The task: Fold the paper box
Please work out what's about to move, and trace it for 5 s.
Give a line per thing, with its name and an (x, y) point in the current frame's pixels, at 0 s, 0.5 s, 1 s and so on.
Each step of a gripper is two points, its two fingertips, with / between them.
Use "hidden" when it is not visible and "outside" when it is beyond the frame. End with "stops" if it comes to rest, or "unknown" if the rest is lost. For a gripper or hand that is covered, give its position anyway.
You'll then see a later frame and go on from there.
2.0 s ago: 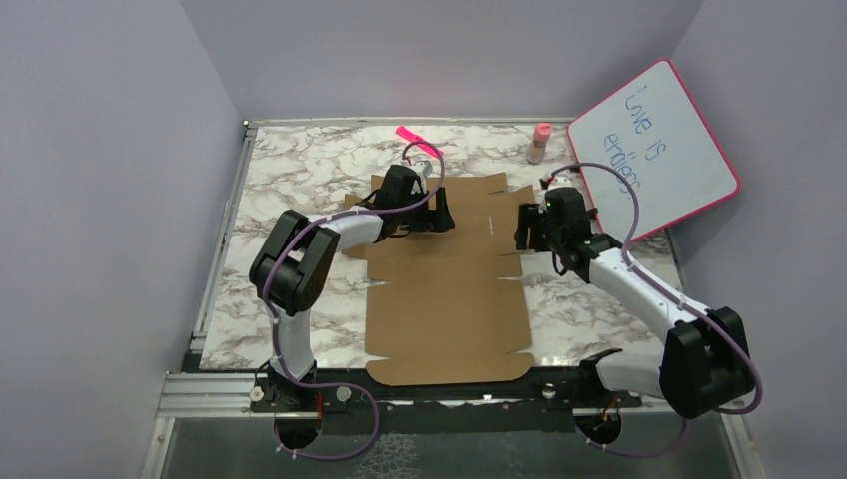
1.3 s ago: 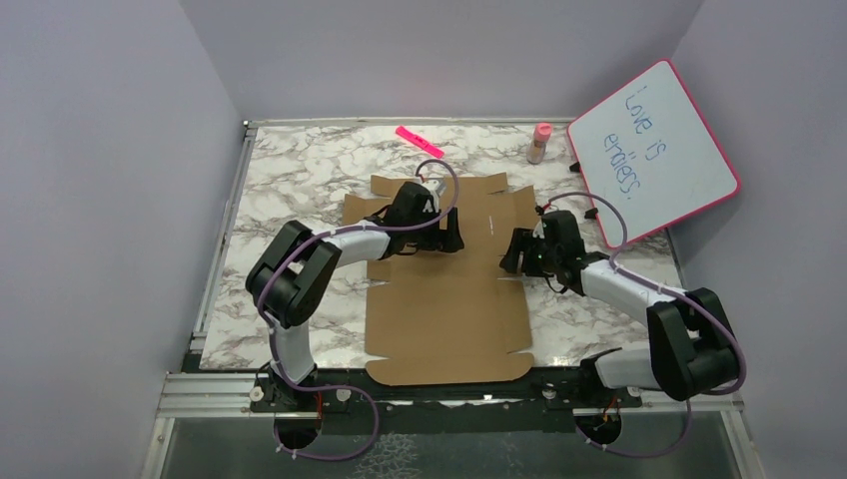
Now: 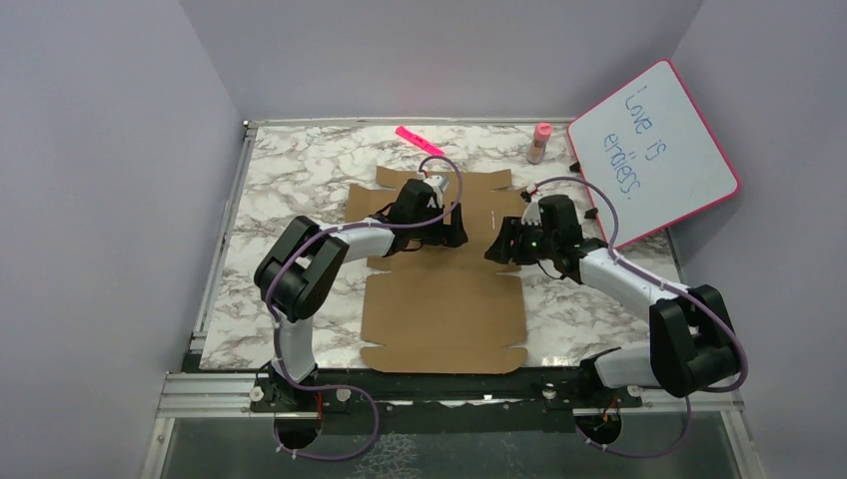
brown cardboard box: (442, 267) (442, 267) (438, 266) (435, 267) (433, 267) (433, 269) (435, 269) (435, 269) (435, 269) (433, 272) (428, 277)
robot's left gripper: (440, 236)/(467, 239) (440, 236)/(467, 239) (439, 235)/(466, 239) (439, 235)/(466, 238) (440, 235)/(467, 238) (439, 237)/(466, 241) (398, 200)/(427, 197) (354, 175)/(382, 167) (367, 168)/(383, 165) (379, 173)/(382, 172) (382, 176)/(382, 176)
robot's right gripper: (487, 254)/(504, 254) (501, 259)/(524, 262) (503, 262)/(515, 263) (490, 252)/(499, 252) (478, 256)/(487, 256) (479, 245)/(492, 245) (477, 211)/(500, 206) (470, 221)/(493, 216) (466, 219)/(488, 213) (466, 220)/(488, 213) (461, 197)/(484, 188)

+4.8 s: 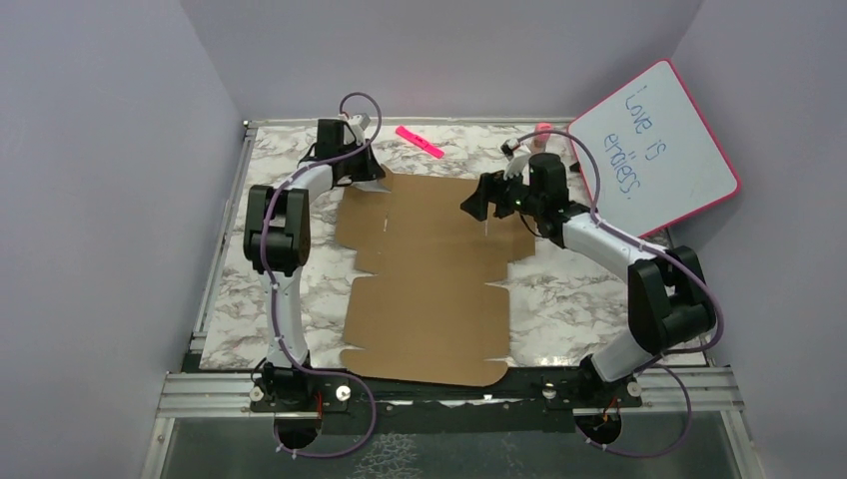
brown cardboard box: (430, 275) (423, 282) (422, 284) (423, 283) (425, 278) (427, 274) (434, 275) (442, 271) (444, 262) (447, 259) (450, 256)
robot's left gripper: (383, 173)/(383, 173) (379, 177)/(379, 177) (378, 176)/(378, 176) (378, 174)/(378, 174) (379, 176)/(379, 176) (376, 168)/(380, 169) (359, 161)/(377, 163) (333, 172)/(359, 166) (340, 180)/(366, 174) (357, 182)/(379, 178) (378, 184)/(385, 184)
robot's right gripper: (462, 205)/(485, 197) (453, 185)/(473, 167) (449, 183)/(461, 161) (445, 190)/(450, 177) (447, 186)/(447, 185) (454, 174)/(454, 174) (457, 178)/(457, 177) (462, 176)/(462, 176) (459, 169)/(459, 168) stops

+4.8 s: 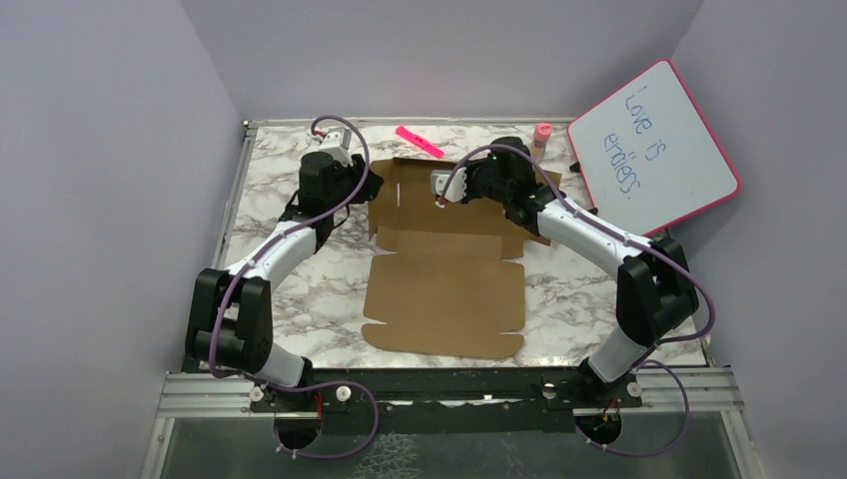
brown cardboard box: (450, 255) (451, 257) (452, 251) (452, 235) (449, 227) stops
robot's left gripper: (371, 179)/(382, 179) (387, 187)/(390, 187) (384, 189)/(387, 190) (380, 174)/(384, 174) (381, 191)/(385, 191) (383, 193)/(392, 194) (362, 171)/(383, 173) (332, 172)/(355, 172) (355, 184)/(377, 188) (366, 187)/(385, 193) (371, 183)/(389, 189)

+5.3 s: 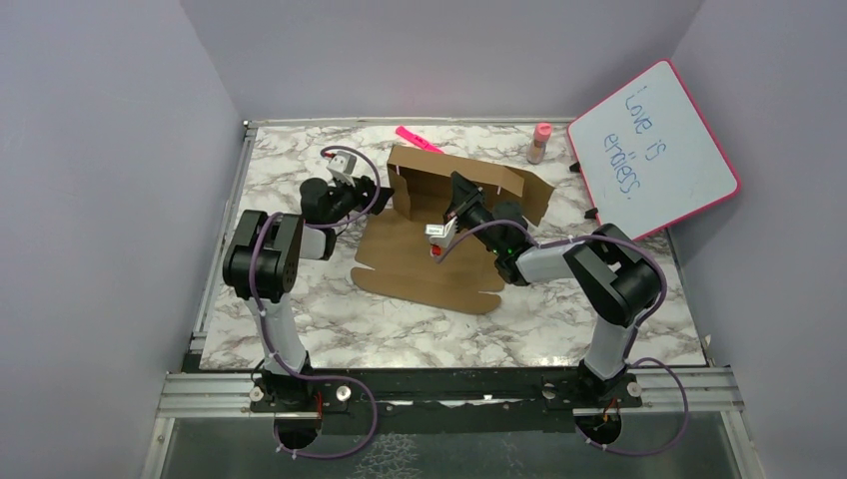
brown cardboard box: (445, 229) (443, 228) (441, 227) (440, 226) (439, 225) (438, 224) (435, 229) (432, 233) (430, 235) stops
robot's left gripper: (375, 181)/(393, 188) (375, 178)/(393, 184) (377, 174)/(397, 181) (384, 170)/(403, 177) (385, 167)/(401, 170) (386, 164)/(397, 164) (387, 161)/(393, 161) (382, 169)/(387, 169) (378, 179)/(383, 178) stops
robot's right gripper: (450, 175)/(450, 175) (448, 177)/(448, 177) (447, 178)/(447, 178) (445, 178)/(445, 178) (443, 178)/(443, 178) (440, 179)/(440, 179) (438, 179)/(438, 179) (435, 179)/(435, 179) (431, 191)/(431, 191) stops

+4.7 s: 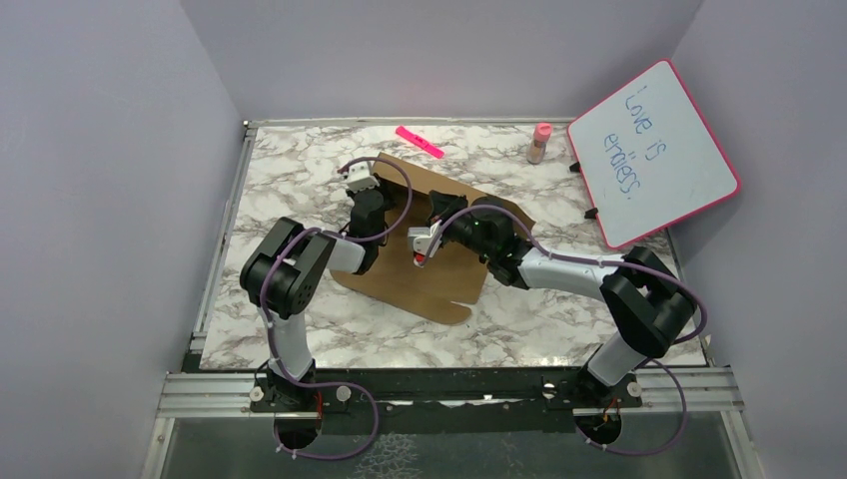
brown cardboard box: (427, 238) (428, 239) (429, 239) (429, 236) (424, 236) (422, 237) (422, 237) (427, 239) (430, 243) (427, 257) (424, 272)
robot's left gripper: (374, 180)/(379, 179) (369, 182)/(382, 178) (360, 192)/(383, 186) (343, 207)/(370, 201) (353, 202)/(380, 199) (363, 195)/(389, 195) (371, 185)/(394, 187) (384, 174)/(388, 174) (378, 194)/(378, 194) (362, 214)/(362, 214) (355, 231)/(365, 230)
robot's right gripper: (428, 195)/(428, 195) (428, 194)/(428, 194) (428, 194)/(428, 193) (431, 198)/(433, 183) (445, 186)/(476, 157) (470, 207)/(510, 200) (477, 213)/(516, 210) (478, 214)/(517, 212) (475, 215)/(514, 212) (466, 198)/(505, 197) (461, 202)/(501, 201)

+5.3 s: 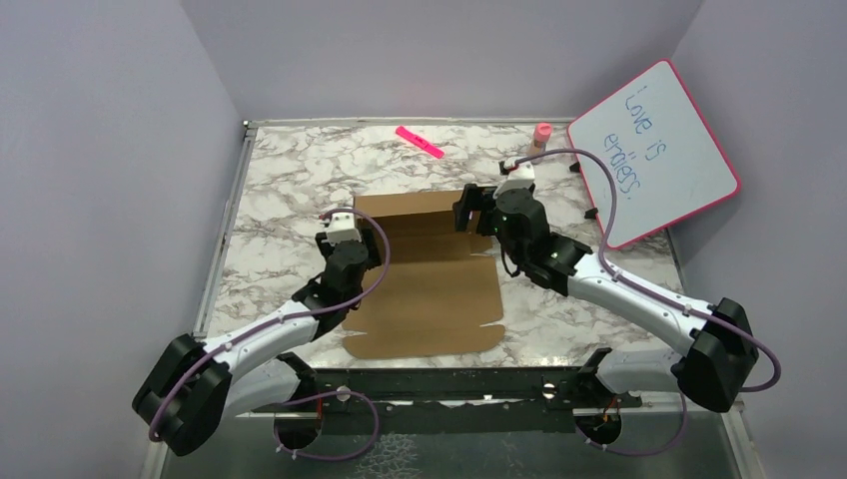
brown cardboard box: (423, 274) (423, 274) (423, 274) (423, 274) (424, 274) (426, 275) (428, 274) (428, 273) (423, 274) (415, 277) (407, 280)
robot's left gripper: (344, 241)/(370, 237) (335, 239)/(375, 235) (359, 180)/(401, 191) (397, 174)/(432, 195) (410, 182)/(442, 204) (406, 186)/(438, 208) (399, 187)/(431, 211) (428, 207)/(455, 237) (428, 241)/(457, 263) (439, 241)/(469, 260) (436, 245)/(465, 264)
robot's right gripper: (457, 202)/(496, 201) (457, 198)/(492, 200) (457, 199)/(486, 204) (456, 203)/(477, 209) (461, 203)/(480, 207) (487, 204)/(517, 205) (510, 209)/(539, 207) (506, 214)/(523, 210) (505, 220)/(507, 219) (495, 229)/(497, 228) (490, 234)/(496, 230)

